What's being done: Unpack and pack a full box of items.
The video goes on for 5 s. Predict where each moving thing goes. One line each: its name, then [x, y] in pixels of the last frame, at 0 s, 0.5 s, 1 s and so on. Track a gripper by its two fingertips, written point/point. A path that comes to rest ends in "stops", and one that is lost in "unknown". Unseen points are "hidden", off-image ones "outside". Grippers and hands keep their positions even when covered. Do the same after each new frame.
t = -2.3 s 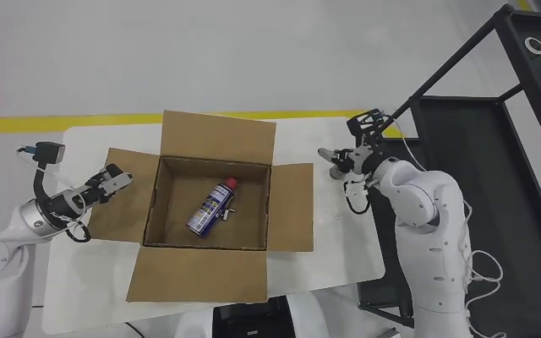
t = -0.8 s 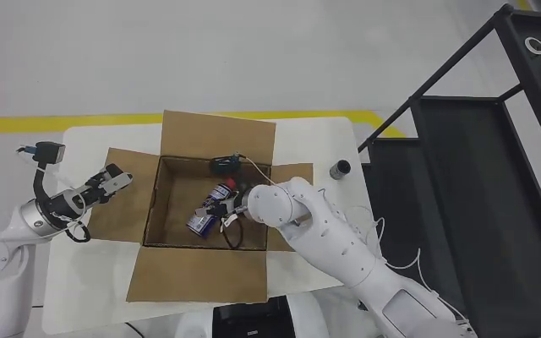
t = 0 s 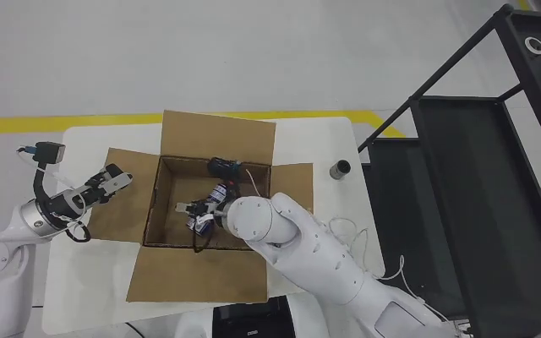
robot's right gripper: [174, 206]/[223, 214] [179, 198]/[223, 218] [179, 198]/[223, 218] [179, 198]/[223, 218] [179, 198]/[223, 218] [179, 198]/[223, 218] [179, 198]/[223, 218] [187, 192]/[229, 216] [185, 194]/[224, 219] [188, 193]/[221, 216] [191, 197]/[211, 210]

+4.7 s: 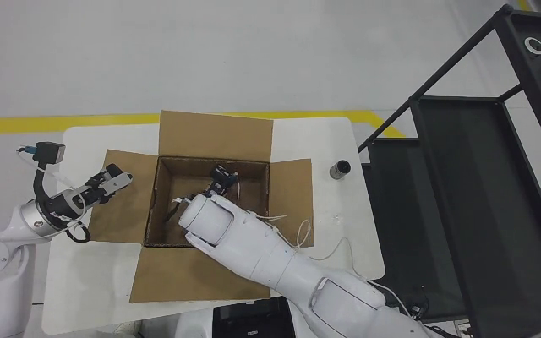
blue spray can with red cap: hidden hidden [195, 179] [227, 154] [267, 163] [293, 170] [315, 174] [338, 177] [379, 168] [385, 178] [384, 179]
robot's right gripper: [195, 196]/[217, 210] [188, 197]/[208, 210] [187, 177]/[209, 190] [212, 150]/[238, 158] [257, 163]/[279, 164] [294, 171]/[303, 171] [334, 180]/[338, 180] [334, 180]/[338, 180] [376, 166]/[383, 160] [376, 184]/[389, 176] [374, 187]/[389, 178]

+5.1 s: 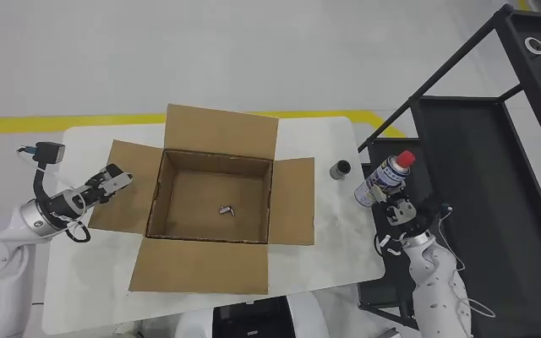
blue spray can with red cap: [384, 178] [369, 185] [354, 191] stops
robot's right gripper: [373, 185]/[388, 176] [351, 200]/[369, 189] [343, 197]/[361, 187] [340, 192]/[358, 182] [338, 190]/[355, 181] [339, 194]/[359, 184] [335, 208]/[370, 185] [350, 218]/[383, 189] [358, 220]/[395, 182] [293, 235]/[317, 179] [240, 255]/[256, 195]

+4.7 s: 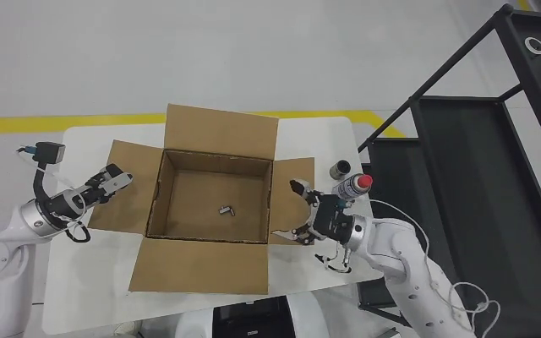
robot's right gripper: [272, 238]/[293, 180] [238, 257]/[254, 196] [238, 257]/[255, 196] [238, 257]/[255, 196] [238, 257]/[255, 196] [238, 257]/[255, 196] [222, 241]/[233, 184] [214, 243]/[223, 186] [219, 235]/[228, 181] [221, 223]/[230, 177] [214, 228]/[220, 184]

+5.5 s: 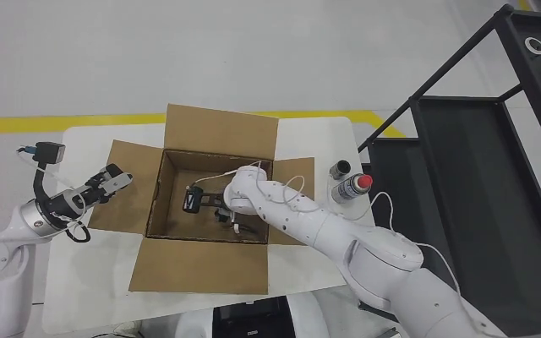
small metal elbow joint: hidden hidden hidden [231, 177] [250, 188] [274, 202] [298, 215] hidden hidden hidden hidden
robot's right gripper: [216, 222]/[221, 196] [211, 200]/[211, 199] [205, 185]/[206, 183] [214, 170]/[214, 168] [235, 174]/[235, 173] [235, 175]/[235, 173] [293, 208]/[294, 206] [334, 236]/[335, 234] [350, 235]/[351, 234] [346, 242]/[346, 241] [344, 244]/[345, 241]

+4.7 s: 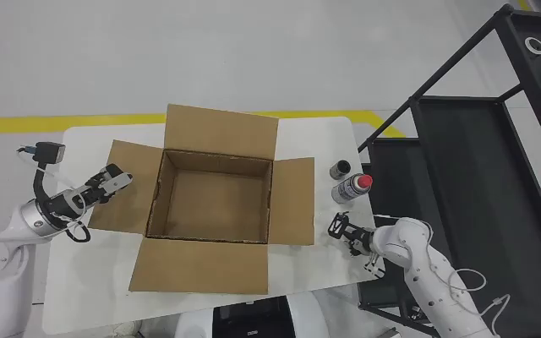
small metal elbow joint: hidden [351, 248] [351, 248] [351, 248] [351, 248] [351, 248] [350, 249] [349, 245] [346, 233] [344, 221] [281, 215]
robot's right gripper: [346, 242]/[346, 241] [338, 252]/[348, 232] [338, 256]/[354, 213] [379, 262]/[400, 217] [355, 260]/[374, 221] [349, 271]/[365, 233] [344, 264]/[359, 233] [346, 250]/[346, 249] [348, 234]/[348, 234] [345, 218]/[345, 217] [276, 214]/[276, 213]

